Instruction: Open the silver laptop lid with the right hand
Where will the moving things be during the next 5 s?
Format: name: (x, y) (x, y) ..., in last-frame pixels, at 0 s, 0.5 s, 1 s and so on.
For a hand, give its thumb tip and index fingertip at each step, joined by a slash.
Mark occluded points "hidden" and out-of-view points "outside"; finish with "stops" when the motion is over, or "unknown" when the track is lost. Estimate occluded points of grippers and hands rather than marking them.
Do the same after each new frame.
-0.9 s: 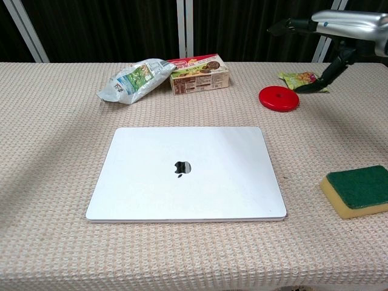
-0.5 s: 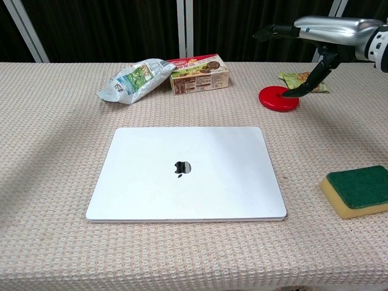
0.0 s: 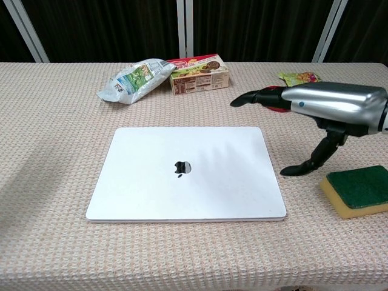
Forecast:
silver laptop: (187, 173) (187, 173) (187, 173) (186, 168) (184, 157) (183, 135) (175, 119) (174, 118) (173, 118) (175, 126) (179, 125)
left robot hand: outside outside outside outside outside outside (39, 182)/(68, 128) (65, 181)/(93, 131) (87, 183)/(115, 136) (93, 191)/(123, 148) (96, 193)/(126, 153)
right robot hand: (281, 173)/(231, 105) (222, 215)/(169, 146) (192, 227)/(141, 164) (182, 220)/(135, 159) (179, 199)/(139, 149) (178, 152)/(146, 125) (175, 124)/(143, 99) (172, 122)/(141, 97) (169, 120)/(140, 95) (169, 111)/(142, 84) (176, 100)/(151, 67)

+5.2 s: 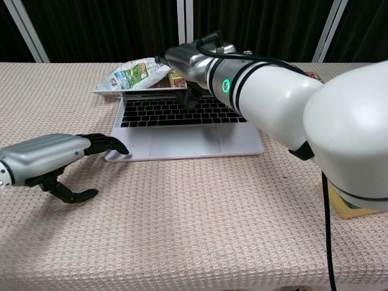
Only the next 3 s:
silver laptop: (181, 122) (180, 104) (180, 87) (181, 80) stops
left robot hand: (97, 192)/(127, 153) (100, 190)/(131, 152) (100, 191)/(132, 153) (100, 189)/(133, 152) (96, 184)/(129, 148) (75, 166)/(107, 126) (0, 126)/(27, 78)
right robot hand: (179, 95)/(156, 60) (187, 70)/(166, 27) (199, 29)/(187, 0) (220, 12)/(207, 0) (228, 9)/(220, 0) (244, 9)/(244, 0) (307, 6)/(297, 0)

